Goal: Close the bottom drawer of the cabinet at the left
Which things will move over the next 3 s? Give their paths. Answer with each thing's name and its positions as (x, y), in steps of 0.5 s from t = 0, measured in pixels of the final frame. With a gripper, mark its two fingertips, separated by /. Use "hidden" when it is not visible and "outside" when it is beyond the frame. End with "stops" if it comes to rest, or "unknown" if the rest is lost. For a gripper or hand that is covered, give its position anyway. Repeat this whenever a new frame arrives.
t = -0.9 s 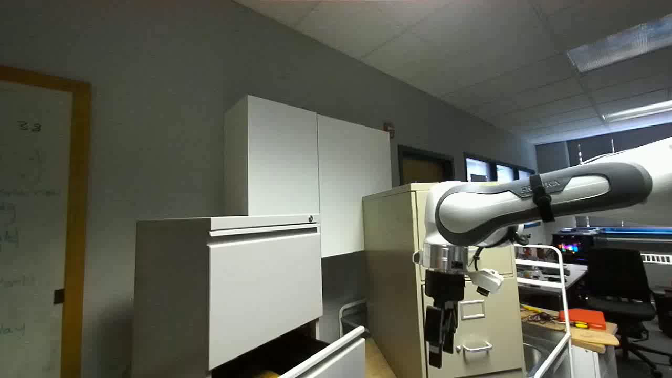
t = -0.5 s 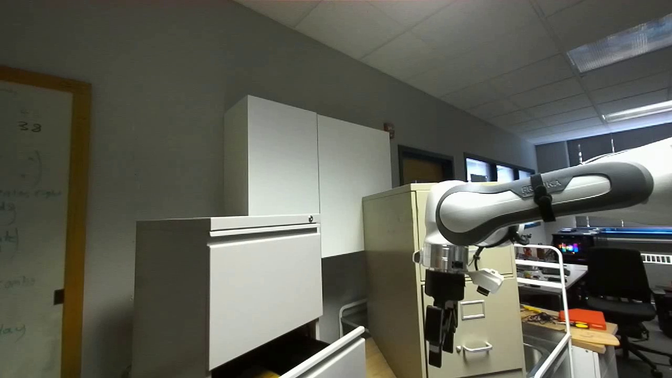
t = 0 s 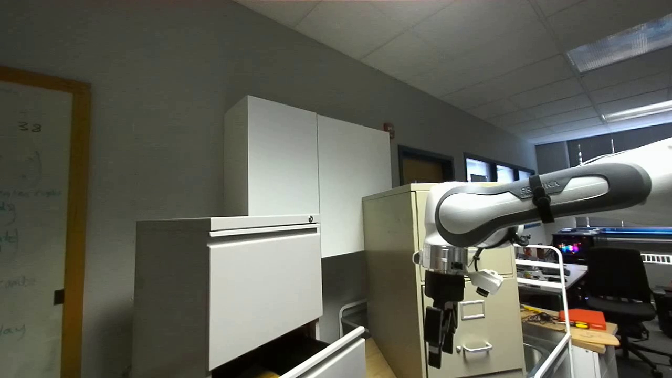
light gray cabinet drawer: (311, 361) (311, 361) (311, 361) (310, 361) (301, 362) (285, 363) (266, 363)
gripper: (448, 354)/(435, 366) (429, 357)/(414, 367) (390, 372)/(375, 376) outside outside (318, 365)/(317, 364) (293, 355)/(293, 355)

